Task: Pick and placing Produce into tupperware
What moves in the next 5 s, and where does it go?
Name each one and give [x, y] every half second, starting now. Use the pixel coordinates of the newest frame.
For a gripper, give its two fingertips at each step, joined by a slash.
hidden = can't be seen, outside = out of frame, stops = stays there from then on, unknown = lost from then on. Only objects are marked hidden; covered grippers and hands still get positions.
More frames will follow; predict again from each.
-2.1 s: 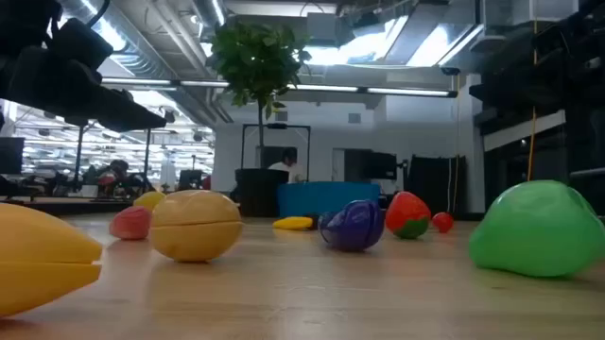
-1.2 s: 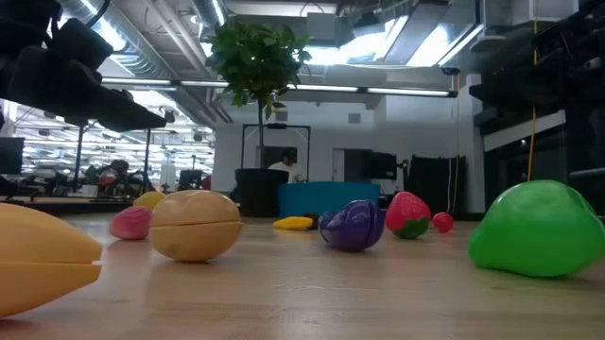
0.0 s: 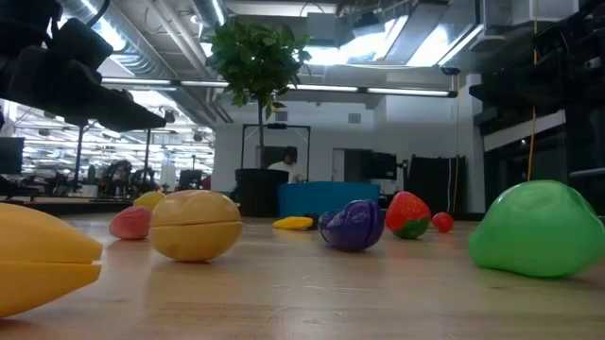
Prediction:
robot's left gripper: [164, 125]/[144, 116] [164, 125]/[144, 116] [165, 125]/[144, 116] [165, 121]/[143, 120] [170, 111]/[156, 106] [168, 110]/[152, 89] [167, 108]/[156, 95] [173, 102]/[172, 100] [182, 112]/[181, 110] [192, 122]/[188, 118] [193, 139]/[190, 137]
robot's right gripper: [483, 85]/[469, 93] [483, 85]/[469, 93] [483, 86]/[469, 92] [483, 86]/[469, 92] [483, 84]/[469, 93] [483, 81]/[469, 95] [481, 99]/[467, 112] [456, 80]/[444, 92] [429, 95]/[421, 104] [422, 120]/[414, 127] [449, 155]/[436, 162]

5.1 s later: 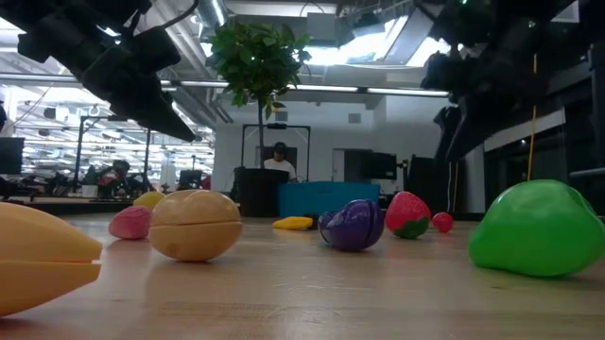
small red toy fruit: [442, 222] [442, 222] [444, 222] [446, 223] [447, 223] [448, 223] [445, 214] [439, 200] [434, 185] [434, 152] [435, 120]
robot's right gripper: [450, 165]/[437, 169] [453, 204]/[439, 204] [449, 228]/[436, 225] [452, 230]/[438, 226] [453, 230]/[439, 225] [457, 242]/[442, 236] [456, 242]/[445, 238] [453, 241]/[447, 239] [431, 189]/[427, 190] [428, 137]/[426, 139] [427, 117]/[424, 122]

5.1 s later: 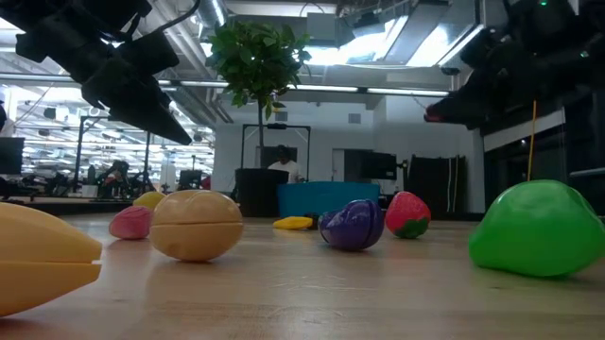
small red toy fruit: [435, 113] [440, 105] [441, 101] [426, 107] [412, 114] [396, 123] [374, 136] [352, 150] [337, 164] [335, 173] hidden
robot's left gripper: [189, 143]/[189, 143] [190, 143]/[188, 143] [192, 143]/[190, 143] [201, 135]/[201, 135] [197, 121]/[197, 121] [187, 113]/[187, 113] [188, 120]/[187, 119] [186, 129]/[184, 128] stops
robot's right gripper: [426, 112]/[423, 117] [432, 98]/[429, 103] [432, 98]/[429, 104] [428, 111]/[428, 115] [414, 121]/[415, 125] [381, 124]/[383, 125] [351, 136]/[353, 137] [337, 148]/[338, 149] [332, 170]/[333, 172] [326, 182]/[327, 183] [327, 188]/[327, 189]

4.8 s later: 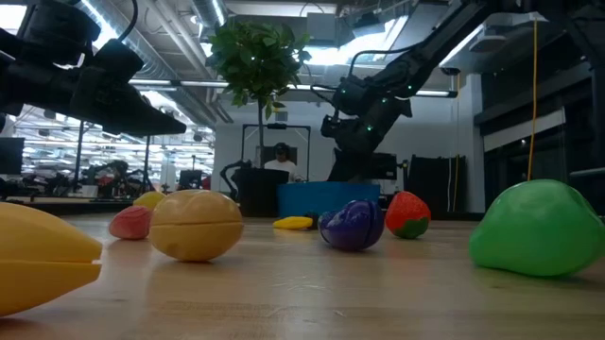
robot's right gripper: [327, 188]/[328, 189] [327, 188]/[327, 189] [326, 194]/[327, 195] [325, 199]/[326, 200] [320, 194]/[321, 195] [317, 189]/[319, 189] [322, 177]/[325, 179] [335, 149]/[337, 151] [359, 114]/[359, 119] [376, 99]/[369, 106] [376, 101]/[369, 108]

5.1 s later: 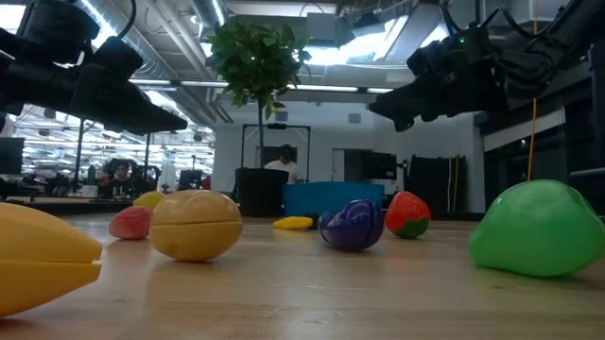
robot's left gripper: [186, 126]/[186, 125] [187, 126]/[185, 124] [189, 126]/[182, 120] [189, 132]/[180, 121] [190, 131]/[182, 118] [171, 135]/[167, 131] [165, 157]/[162, 161] [166, 165]/[161, 169] [160, 182]/[155, 186] [160, 184]/[156, 186] [156, 198]/[150, 201]

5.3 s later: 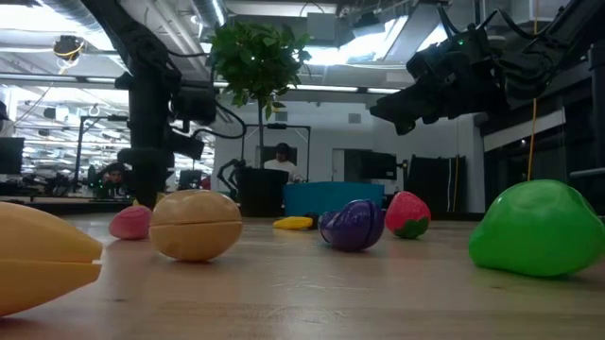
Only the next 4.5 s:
yellow toy lemon: [152, 207] [152, 207] [152, 207] [152, 207] [160, 198] [189, 156] [190, 119] [183, 89] [188, 84] [205, 93]
robot's left gripper: [157, 211]/[150, 216] [160, 215]/[153, 220] [157, 216]/[154, 220] [157, 218]/[155, 219] [163, 216]/[160, 218] [202, 157]/[201, 154] [207, 114]/[205, 108] [205, 107]/[197, 98] [202, 90]/[187, 78] [225, 101]/[223, 93]

